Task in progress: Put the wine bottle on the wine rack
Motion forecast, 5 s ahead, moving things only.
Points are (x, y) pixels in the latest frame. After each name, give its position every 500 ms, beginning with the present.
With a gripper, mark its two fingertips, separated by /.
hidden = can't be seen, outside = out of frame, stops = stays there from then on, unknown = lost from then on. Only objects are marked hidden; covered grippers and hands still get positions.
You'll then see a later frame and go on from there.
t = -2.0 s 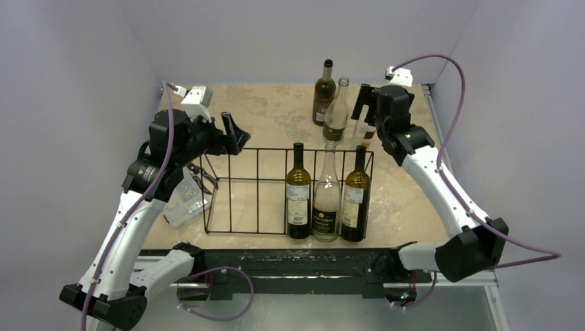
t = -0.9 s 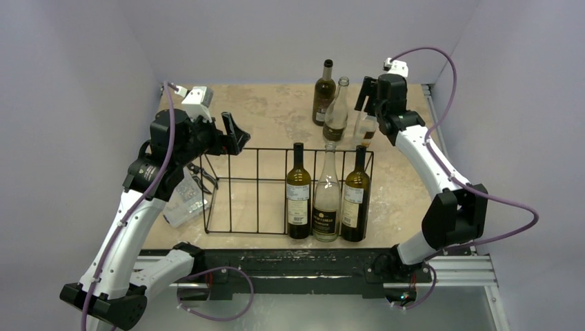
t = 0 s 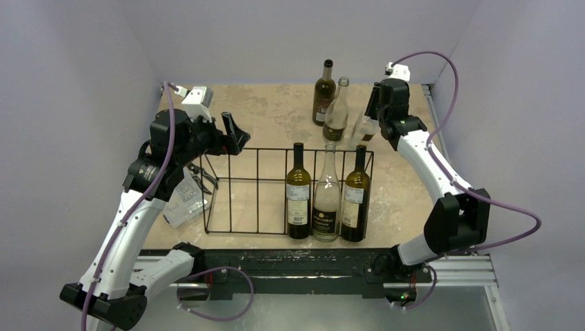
square clear liquor bottle: (367, 127) (375, 129) (383, 128) (382, 120) (367, 118) (335, 124) (302, 151) (280, 172) (269, 190) (269, 197) (270, 201)
robot's left gripper: (223, 132)/(248, 135) (223, 132)/(248, 135) (223, 132)/(248, 135) (223, 132)/(249, 135) (224, 133)/(249, 136) (223, 133)/(248, 136) (216, 131)/(242, 134) stops
robot's right gripper: (371, 104)/(379, 106) (385, 106)/(394, 108) (405, 103)/(414, 107) (413, 92)/(422, 96) (401, 67)/(410, 68) (349, 64)/(354, 65) (306, 87)/(310, 85) (268, 122)/(273, 120) (254, 151)/(260, 148) (255, 164)/(262, 160) (257, 166)/(263, 162)

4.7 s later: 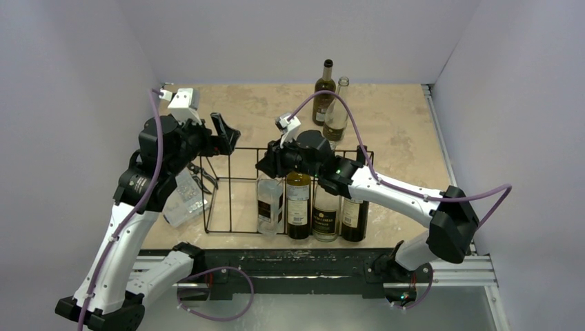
robot's right gripper: (256, 165)/(263, 161) (256, 167)/(262, 163) (253, 166)/(260, 162) (256, 164)/(266, 160) (256, 161)/(271, 157) (257, 161)/(272, 156) (259, 154)/(277, 150) (269, 138)/(291, 133) (317, 97)/(346, 99) (334, 74)/(364, 78) (330, 79)/(355, 81)

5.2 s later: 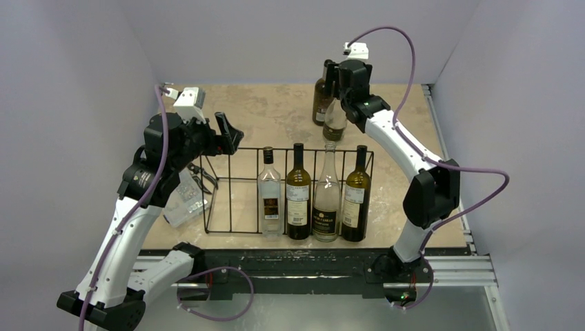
round clear wine bottle: (336, 114) (336, 115) (337, 116) (342, 120) (334, 114) (307, 117) (280, 119) (259, 147) (250, 176) (251, 184) (248, 192)
robot's right gripper: (332, 83)/(355, 84) (333, 87)/(349, 87) (337, 88)/(346, 88) (346, 94)/(356, 94) (346, 82)/(357, 82) (325, 84)/(333, 83) (301, 81)/(307, 78) (267, 103)/(271, 99) (244, 132)/(249, 127) (240, 145)/(247, 140) (236, 157)/(242, 151)

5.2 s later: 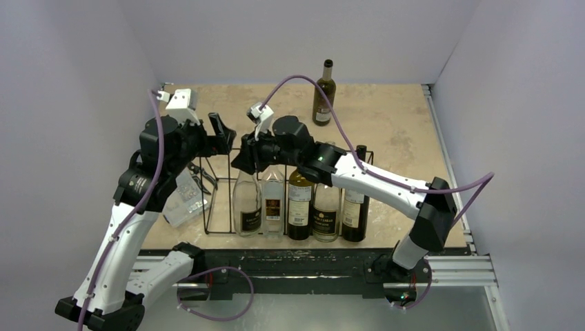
robot's left gripper: (206, 131)/(234, 132) (190, 131)/(220, 130) (193, 131)/(223, 128) (187, 132)/(218, 128) (184, 132)/(215, 128) (183, 132)/(214, 128) (185, 132)/(215, 129) (185, 132)/(215, 129) stops
robot's right gripper: (232, 162)/(239, 157) (227, 170)/(234, 164) (226, 169)/(233, 164) (224, 168)/(231, 163) (225, 165)/(233, 160) (226, 163)/(235, 159) (227, 167)/(243, 161) (226, 170)/(247, 163) (232, 164)/(255, 157) (232, 156)/(254, 146) (240, 140)/(266, 127)

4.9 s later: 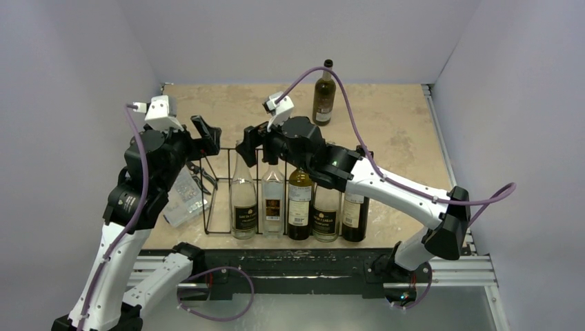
dark green wine bottle: (324, 97) (324, 97) (324, 97) (324, 97) (324, 97) (324, 97) (324, 97) (325, 98) (328, 99) (335, 91) (303, 94)
robot's right gripper: (238, 147)/(262, 134) (263, 116)/(292, 106) (304, 87)/(334, 84) (314, 63)/(343, 65) (315, 66)/(341, 69) (320, 70)/(335, 72) (319, 70)/(335, 72) (321, 73)/(329, 74) (334, 71)/(343, 72) (355, 67)/(360, 72) (329, 66)/(331, 70)

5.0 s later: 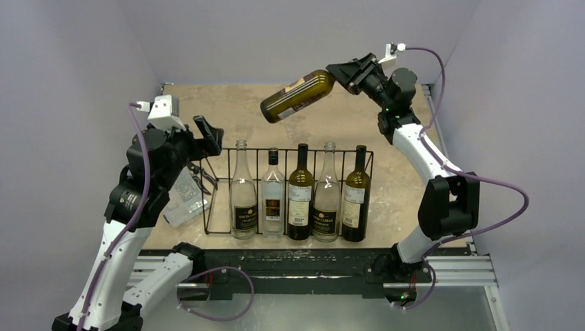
dark green wine bottle: (303, 94) (270, 110) (244, 131) (228, 158) (223, 177) (220, 182) (217, 194) (217, 202) (216, 200) (214, 197) (213, 195)
robot's left gripper: (192, 132)/(221, 130) (187, 133)/(215, 130) (180, 135)/(208, 131) (180, 135)/(208, 131) (181, 134)/(209, 131) (180, 134)/(208, 130) (180, 134)/(208, 130) (178, 134)/(206, 130) (178, 134)/(207, 130) (177, 134)/(206, 129) (181, 131)/(214, 130)
robot's right gripper: (329, 66)/(330, 70) (296, 75)/(296, 78) (263, 93)/(264, 95) (236, 124)/(240, 124) (223, 144)/(229, 142) (216, 154)/(222, 150) (208, 168)/(214, 163) (205, 175)/(212, 170) (205, 174)/(211, 169) (198, 170)/(205, 165) (197, 167)/(204, 163)

